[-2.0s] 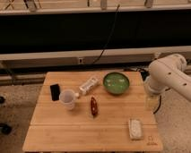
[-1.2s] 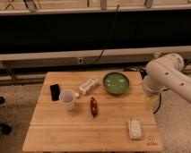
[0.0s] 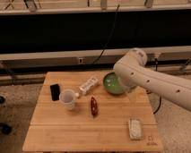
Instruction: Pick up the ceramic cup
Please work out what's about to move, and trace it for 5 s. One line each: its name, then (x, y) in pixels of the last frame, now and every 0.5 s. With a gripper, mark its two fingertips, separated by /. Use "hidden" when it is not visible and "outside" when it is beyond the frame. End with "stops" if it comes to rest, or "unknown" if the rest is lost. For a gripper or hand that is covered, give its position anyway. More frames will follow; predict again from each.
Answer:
robot's right gripper: (132, 102)/(120, 83) (124, 98)/(111, 81) (117, 97)/(102, 82) (111, 97)/(95, 82) (106, 97)/(89, 84) (100, 96)/(83, 84) (97, 97)/(80, 85) (95, 99)/(78, 88) (91, 100)/(73, 91) (90, 102)/(71, 94) (88, 104)/(69, 96)

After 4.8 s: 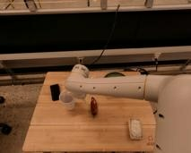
robot's right gripper: (88, 104)/(70, 96) (88, 104)/(69, 97) (87, 104)/(68, 97) (86, 104)/(68, 97) stops

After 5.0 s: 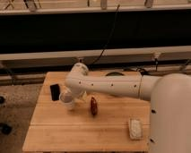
robot's right gripper: (85, 102)/(66, 97) (85, 102)/(66, 97) (85, 102)/(66, 96) (86, 102)/(67, 96) (85, 101)/(67, 96) (86, 101)/(67, 96) (85, 100)/(66, 95) (85, 100)/(66, 95) (85, 100)/(66, 95) (85, 99)/(66, 95) (83, 99)/(67, 95)

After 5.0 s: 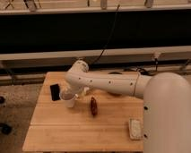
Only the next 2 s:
translucent plastic cup: (68, 97) (68, 97) (67, 95) (67, 92) (67, 90)
robot's right gripper: (83, 99)/(67, 95) (80, 98)/(68, 95) (75, 97)/(73, 96) (74, 95)/(73, 95) (74, 94)/(73, 93)

